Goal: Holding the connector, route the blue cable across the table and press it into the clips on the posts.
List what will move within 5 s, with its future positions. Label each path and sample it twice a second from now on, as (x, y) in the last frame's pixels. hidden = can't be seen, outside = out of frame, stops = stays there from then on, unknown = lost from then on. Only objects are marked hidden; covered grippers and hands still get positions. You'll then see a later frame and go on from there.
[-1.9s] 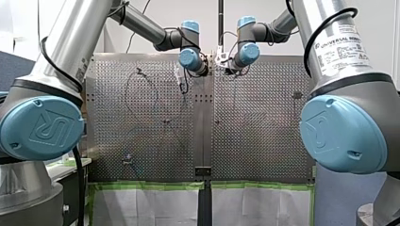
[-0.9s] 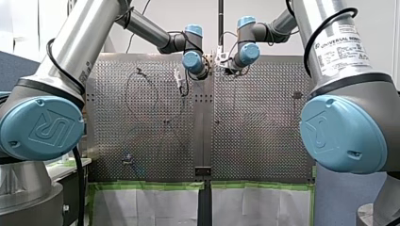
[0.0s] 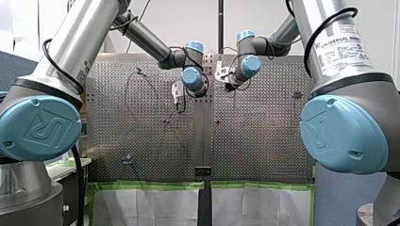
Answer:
blue cable with connector: (167, 115) (168, 118) (169, 120) (171, 121) (172, 121) (173, 121) (174, 121) stops
robot's left gripper: (203, 91) (203, 100) (206, 124) (209, 121) (211, 123) (210, 126) (208, 123) (208, 126) (210, 122) (217, 123) (231, 110)
robot's right gripper: (228, 87) (231, 102) (234, 111) (237, 119) (239, 122) (245, 122) (250, 120) (251, 120) (250, 119) (250, 119) (253, 111)

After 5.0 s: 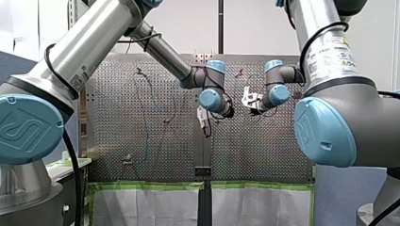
blue cable with connector: (176, 119) (176, 117) (176, 117) (176, 117) (176, 117) (177, 117) (177, 115) (179, 111) stops
robot's left gripper: (231, 110) (236, 115) (237, 117) (232, 117) (232, 121) (233, 120) (232, 107) (234, 85) (235, 79) (233, 77) (230, 75)
robot's right gripper: (253, 111) (254, 109) (253, 110) (252, 110) (252, 110) (251, 109) (252, 95) (252, 76) (255, 72) (259, 70) (259, 71)

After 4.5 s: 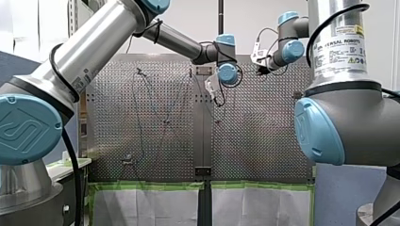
robot's left gripper: (233, 77) (230, 75) (228, 75) (229, 82) (229, 86) (230, 80) (230, 68) (220, 55) (219, 55) (217, 87) (212, 98)

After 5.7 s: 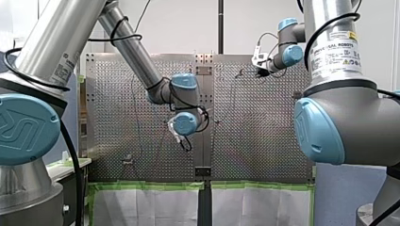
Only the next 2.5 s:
robot's left gripper: (204, 110) (195, 119) (191, 123) stops

